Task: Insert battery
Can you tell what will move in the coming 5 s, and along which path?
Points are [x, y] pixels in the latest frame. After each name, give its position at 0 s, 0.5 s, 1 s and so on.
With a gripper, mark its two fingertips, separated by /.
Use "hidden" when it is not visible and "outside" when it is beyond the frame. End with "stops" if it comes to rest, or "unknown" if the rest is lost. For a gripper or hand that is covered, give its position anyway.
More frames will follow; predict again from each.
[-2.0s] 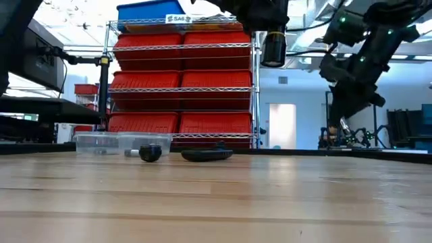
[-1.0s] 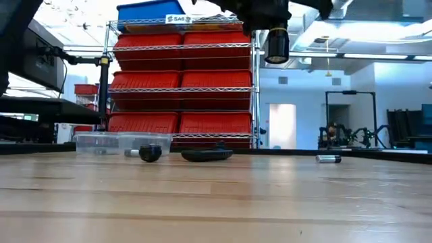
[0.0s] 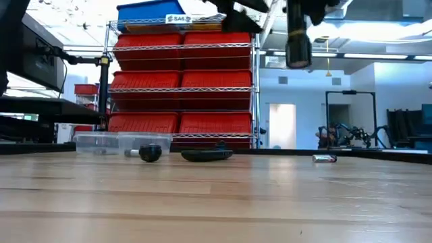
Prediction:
black flashlight with yellow ring: [296, 19] [293, 77] [292, 106] [298, 106] stops
left gripper: [269, 10]/[263, 31] [227, 13]/[217, 32] [229, 8]/[219, 32] [229, 7]/[219, 31] [229, 7]/[219, 31] outside outside outside outside outside outside
right gripper: [286, 0]/[283, 11] [284, 59]/[280, 68] [278, 90]/[275, 95] [286, 82]/[280, 86] [292, 66]/[282, 72] outside outside [159, 50]/[172, 66] [148, 127]/[165, 134] [149, 146]/[169, 148] [143, 153]/[164, 157]

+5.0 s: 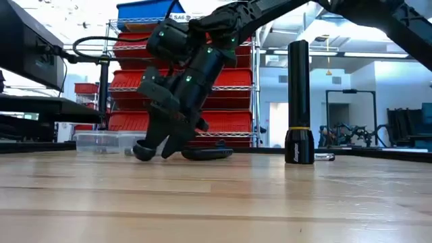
black flashlight end cap: [144, 151] [146, 135] [149, 119] [157, 93] [188, 30] hidden hidden hidden hidden hidden hidden
right gripper: [143, 153]/[164, 157] [146, 137]/[161, 141] [149, 121]/[159, 124] [157, 95]/[162, 99] [185, 30]/[190, 34] outside outside outside outside outside outside

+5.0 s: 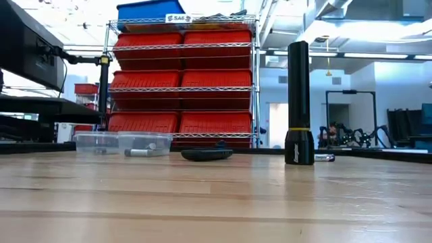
black flashlight with yellow ring: [299, 106] [299, 106] [299, 106] [299, 106] [299, 106] [299, 106] [299, 106] [296, 105] [288, 89] [283, 8] hidden
right gripper: outside outside outside outside [324, 39]/[327, 52] [333, 107]/[328, 112] [313, 116]/[305, 121] [287, 126]/[282, 129] [272, 107]/[277, 111] [271, 16]/[277, 24] outside

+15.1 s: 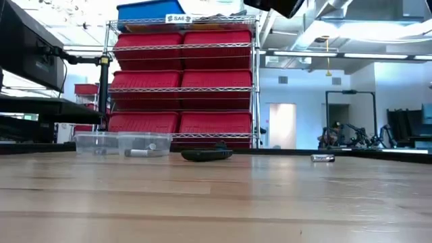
black flashlight with yellow ring: [273, 1] [267, 1] [225, 2] [170, 20] [180, 71] [172, 91] [173, 91] [174, 91] stops
black flashlight end cap: hidden hidden hidden hidden [185, 6] [172, 15] [174, 15] [176, 15] [178, 15] stops
right gripper: outside outside outside [143, 16]/[158, 25] [155, 86]/[167, 92] [144, 112]/[158, 116] [140, 96]/[158, 102] [136, 80]/[157, 89] [134, 71]/[157, 82] outside outside

